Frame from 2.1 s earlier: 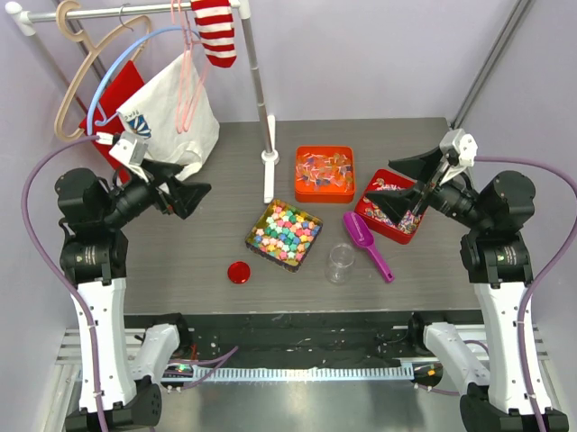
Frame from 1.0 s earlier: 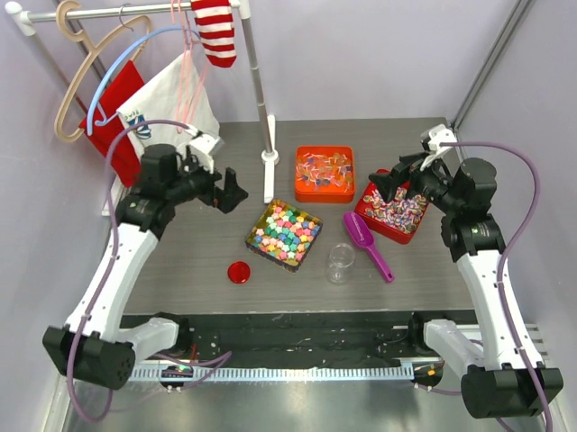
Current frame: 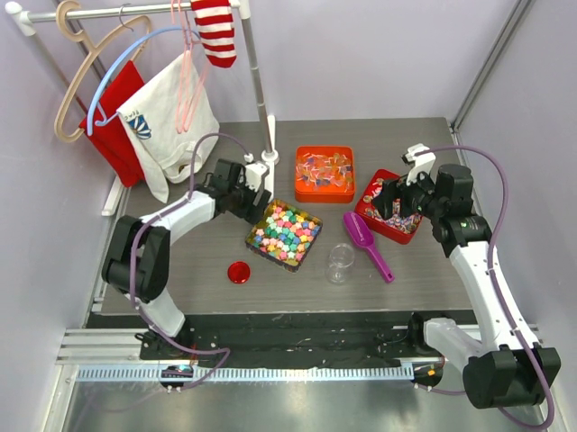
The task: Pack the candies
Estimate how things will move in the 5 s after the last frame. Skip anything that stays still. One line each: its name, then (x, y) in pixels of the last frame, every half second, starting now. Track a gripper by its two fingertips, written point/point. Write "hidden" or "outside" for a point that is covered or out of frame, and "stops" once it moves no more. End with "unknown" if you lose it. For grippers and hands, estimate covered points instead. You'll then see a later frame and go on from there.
square tin of star candies: (284, 235) (284, 235) (273, 234) (258, 231) (229, 217) (223, 214) stops
robot's left gripper: (244, 205)/(263, 217) (254, 213)/(264, 220) (253, 219)/(255, 221) (236, 217)/(237, 218) (203, 208)/(204, 208) (194, 208)/(203, 210) (192, 173)/(218, 178) (195, 180)/(224, 187) (197, 189)/(225, 198) stops
robot's right gripper: (373, 200)/(397, 190) (373, 200)/(398, 190) (374, 201)/(398, 190) (374, 200)/(398, 190) (373, 201)/(397, 190) (368, 207)/(391, 194) (344, 245)/(359, 217) (338, 261)/(349, 232) (338, 261)/(349, 233) (339, 252)/(346, 236) (336, 243)/(337, 240)

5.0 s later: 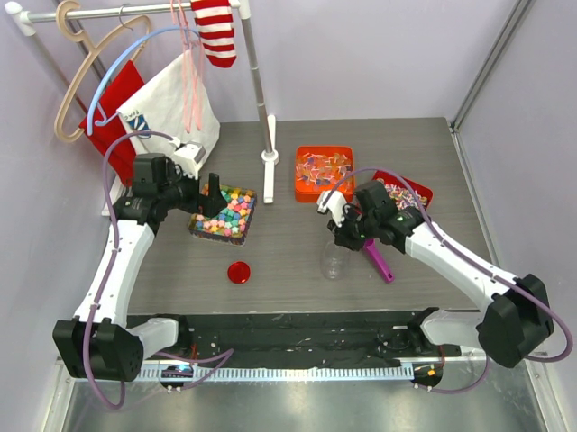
clear plastic jar: (334, 258) (313, 251) (304, 250) stops
purple plastic scoop: (366, 243) (366, 243) (366, 243) (366, 243) (366, 243) (366, 243) (366, 243) (364, 244) (363, 238) (362, 204) (351, 181)
robot's left gripper: (199, 194)/(226, 202) (200, 195)/(227, 203) (201, 194)/(227, 203) (201, 193)/(227, 203) (201, 194)/(227, 203) (201, 194)/(227, 203) (201, 194)/(228, 203) (203, 194)/(229, 204) (206, 194)/(231, 205) (231, 174)/(250, 194) (284, 172)/(295, 190)
robot's right gripper: (336, 243)/(337, 240) (317, 230)/(318, 229) (304, 231)/(304, 231) (300, 236)/(307, 220) (327, 241)/(341, 213) (360, 256)/(376, 234) (367, 265)/(381, 246) (365, 265)/(376, 251) (368, 259)/(372, 254) (375, 216)/(381, 210) (366, 188)/(372, 181)

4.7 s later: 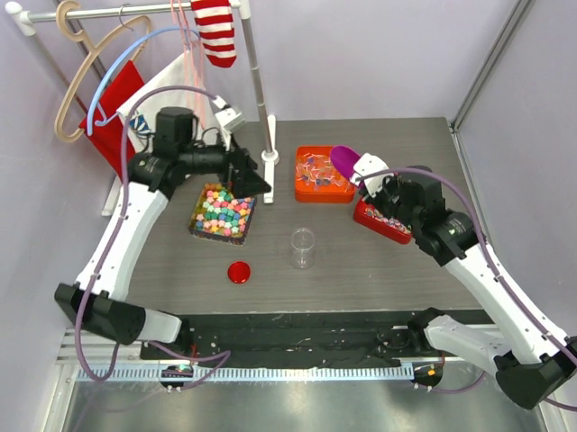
purple plastic scoop: (360, 178) (342, 183) (334, 188) (330, 193) (330, 195) (328, 198) (330, 201) stops
robot's left gripper: (259, 167)/(272, 188) (294, 171)/(305, 186) (308, 179)/(321, 194) (314, 187)/(319, 192) (313, 189)/(320, 196) (316, 193)/(319, 196) (318, 196)/(321, 199) (321, 200)/(323, 203) (321, 199)/(323, 202) stops
robot's right gripper: (373, 193)/(379, 186) (358, 197)/(364, 189) (348, 204)/(353, 196) (345, 207)/(350, 199) (343, 211)/(348, 203) (340, 211)/(345, 203) (340, 215)/(350, 198) (335, 216)/(345, 200) (335, 214)/(344, 201) (337, 212)/(349, 196) (337, 209)/(343, 201)

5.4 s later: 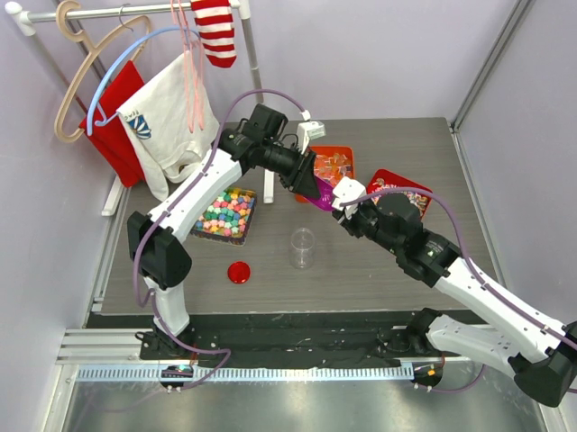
purple plastic scoop: (332, 200) (332, 200) (333, 200) (333, 199) (332, 202) (331, 203) (330, 201) (329, 201) (326, 205) (323, 208) (325, 210)
robot's left gripper: (320, 194)/(322, 197) (319, 194)/(322, 197) (319, 194)/(323, 199) (314, 191)/(323, 201) (314, 194)/(319, 200) (317, 198)/(319, 200) (316, 197)/(318, 198) (316, 197)/(318, 199) (315, 201)/(317, 203) (313, 208)/(315, 210) (313, 209)/(314, 211)
robot's right gripper: (335, 209)/(342, 201) (335, 208)/(341, 201) (335, 209)/(341, 201) (335, 207)/(341, 200) (332, 210)/(338, 203) (334, 212)/(339, 205) (333, 208)/(342, 197) (332, 209)/(342, 196) (329, 214)/(336, 202) (328, 220)/(333, 209) (329, 219)/(332, 211)

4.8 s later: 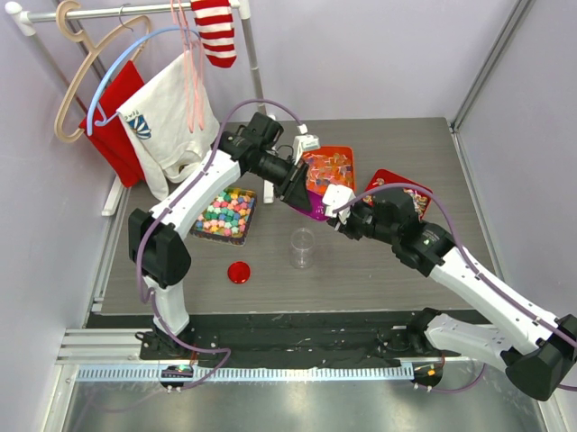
square tin of star candies: (223, 214) (223, 214) (223, 214) (223, 214) (223, 214) (223, 214) (223, 214) (223, 214) (223, 214) (228, 214) (237, 209)
purple plastic scoop: (324, 209) (326, 211) (326, 210) (330, 209) (322, 203) (312, 196) (303, 189) (289, 194) (284, 202) (280, 195) (273, 186)
robot's left gripper: (312, 209)/(314, 211) (315, 211)/(316, 213) (303, 187)/(312, 198) (240, 166)/(259, 180) (191, 186)/(218, 192) (192, 199)/(210, 203) (192, 210)/(203, 211) (193, 215)/(200, 216) (198, 220)/(198, 220) (202, 218)/(202, 218) (216, 215)/(216, 215)
robot's right gripper: (328, 219)/(332, 211) (330, 220)/(333, 212) (330, 218)/(334, 209) (336, 219)/(340, 211) (335, 210)/(339, 202) (321, 202)/(324, 194) (307, 198)/(310, 191) (295, 204)/(297, 196) (291, 209)/(293, 201) (287, 201)/(289, 193) (277, 194)/(280, 186)

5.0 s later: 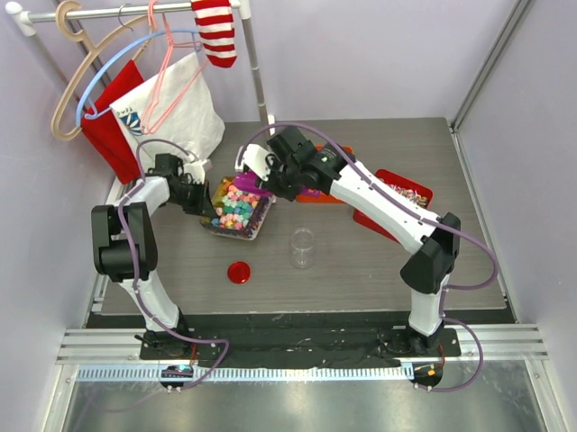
square tin of star candies: (237, 209) (233, 211) (224, 208) (226, 217) (225, 219) (225, 221) (224, 223) (220, 221) (220, 219) (224, 219) (228, 219)
purple plastic scoop: (272, 185) (273, 185) hidden hidden hidden hidden hidden hidden hidden hidden (236, 219)
robot's left gripper: (216, 215)/(216, 215) (210, 217)/(210, 217) (199, 213)/(199, 213) (198, 219)/(199, 219) (198, 218)/(198, 218) (198, 223)/(198, 223) (198, 222)/(198, 222) (194, 221)/(195, 221) (192, 219)/(192, 219) (198, 218)/(198, 218) (199, 219)/(200, 219)
robot's right gripper: (277, 194)/(280, 186) (279, 192)/(282, 184) (278, 197)/(280, 189) (275, 201)/(275, 194) (271, 208)/(270, 200) (263, 215)/(262, 208) (257, 226)/(257, 219) (253, 227)/(253, 220) (252, 225)/(252, 218) (256, 224)/(255, 217) (249, 220)/(247, 213)

